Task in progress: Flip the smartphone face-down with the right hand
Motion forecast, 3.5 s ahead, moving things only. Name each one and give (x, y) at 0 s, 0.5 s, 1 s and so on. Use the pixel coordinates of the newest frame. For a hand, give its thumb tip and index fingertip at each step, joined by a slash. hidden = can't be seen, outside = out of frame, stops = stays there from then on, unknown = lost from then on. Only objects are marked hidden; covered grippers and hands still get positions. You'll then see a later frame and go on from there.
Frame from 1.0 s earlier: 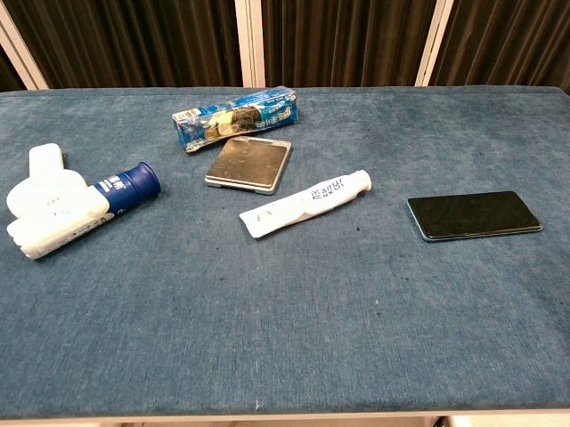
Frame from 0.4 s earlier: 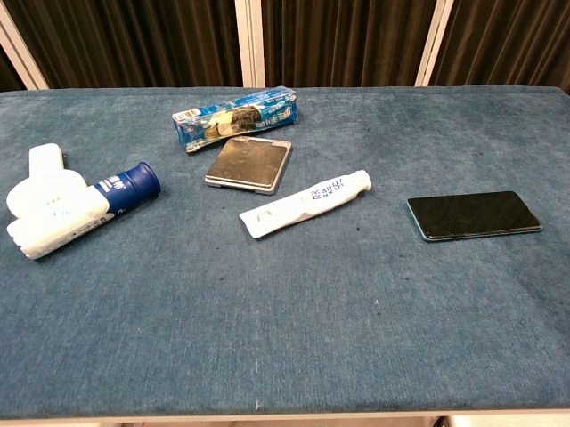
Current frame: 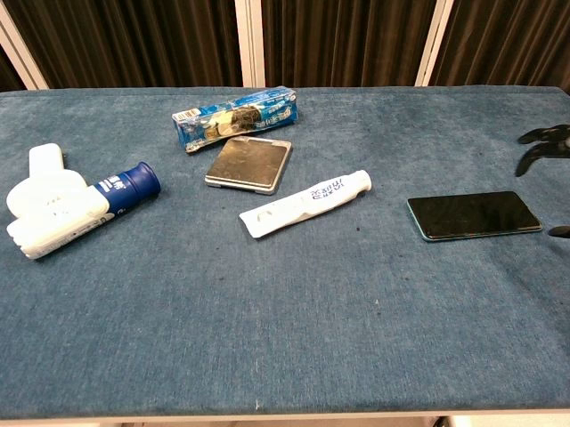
teal smartphone with black screen: (474, 215) (474, 215) (470, 213) (464, 202) (458, 184) (449, 180) (444, 187) (444, 187)
right robot hand: (550, 232)/(517, 174) (500, 241)/(469, 193) (486, 235)/(460, 194) (481, 209)/(458, 195) (471, 187)/(450, 168) (468, 163)/(445, 144) (474, 145)/(447, 132) outside

